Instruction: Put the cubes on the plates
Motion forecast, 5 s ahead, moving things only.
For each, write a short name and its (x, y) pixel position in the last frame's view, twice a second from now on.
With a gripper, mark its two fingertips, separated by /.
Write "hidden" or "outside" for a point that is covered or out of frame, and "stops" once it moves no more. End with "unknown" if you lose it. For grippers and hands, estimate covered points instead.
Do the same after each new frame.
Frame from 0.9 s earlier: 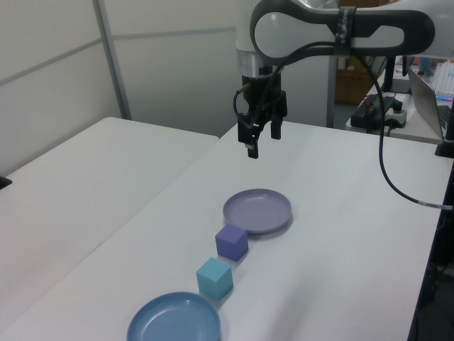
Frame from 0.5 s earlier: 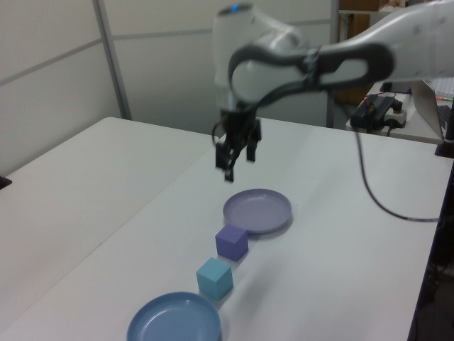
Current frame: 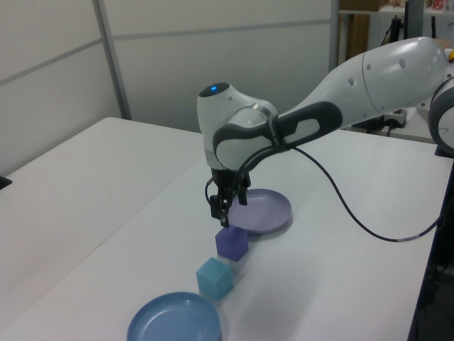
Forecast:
purple cube: (232, 242) (232, 242) (233, 242) (233, 242) (229, 221) (250, 206) (254, 209) stops
light blue cube: (215, 278) (215, 278) (215, 278) (215, 278) (215, 278) (215, 278) (215, 278) (215, 278) (215, 278) (215, 274) (205, 268)
gripper: (244, 204)/(227, 224) (243, 219)/(228, 240) (241, 224)/(227, 246) (241, 227)/(228, 249) (232, 218)/(222, 232) (263, 194)/(253, 205) (259, 190)/(244, 207) (237, 221)/(221, 242) (226, 256)/(210, 280) (224, 264)/(212, 283) (211, 255)/(201, 270)

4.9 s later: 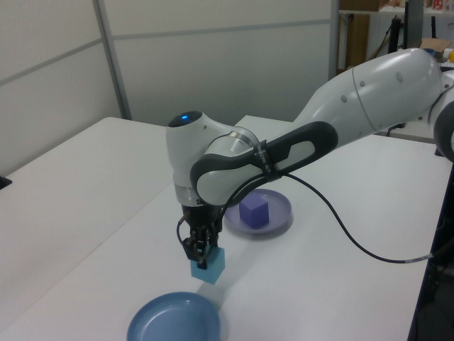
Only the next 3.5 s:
light blue cube: (208, 264) (187, 294) (174, 316) stops
gripper: (214, 252)/(204, 267) (190, 293)/(179, 313) (183, 297)/(168, 321) (194, 248)/(171, 278) (249, 161)/(226, 182) (258, 142)/(236, 160) (259, 138)/(237, 156) (259, 138)/(236, 156)

